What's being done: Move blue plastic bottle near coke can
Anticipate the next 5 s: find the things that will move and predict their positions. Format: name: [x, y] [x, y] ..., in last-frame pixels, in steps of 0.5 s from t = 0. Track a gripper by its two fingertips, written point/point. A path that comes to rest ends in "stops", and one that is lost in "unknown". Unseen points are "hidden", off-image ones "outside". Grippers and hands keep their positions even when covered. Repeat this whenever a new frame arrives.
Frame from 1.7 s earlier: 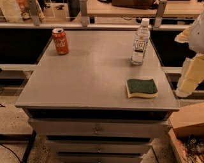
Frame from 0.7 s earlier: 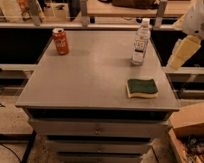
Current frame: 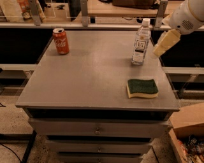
clear plastic bottle: [141, 43] [141, 43] [140, 43] [140, 43] [140, 43] [140, 43] [140, 43] [140, 43] [140, 43] [132, 35] [127, 24]
robot gripper: [154, 56]/[162, 21] [144, 52]/[155, 22] [139, 49]/[149, 24] [137, 47]/[145, 28] [135, 44]/[141, 31] [134, 44]/[140, 32] [134, 44]/[140, 32] [134, 44]/[139, 32] [134, 44]/[139, 32] [127, 35]/[133, 23] [123, 22]/[130, 10]

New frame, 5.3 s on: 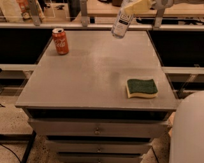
clear plastic bottle: [125, 15] [118, 10] [106, 16] [94, 22] [86, 24] [80, 23] [80, 24] [79, 29] [78, 32] [76, 34] [73, 35]
robot gripper: [122, 12]/[129, 1] [113, 7]/[120, 0] [100, 17]/[105, 6] [87, 25]/[92, 13] [80, 26]/[84, 14] [74, 25]/[79, 13] [74, 25]/[79, 14] [72, 31]/[77, 19] [71, 34]/[76, 22] [70, 36]/[75, 23] [70, 40]/[74, 22]

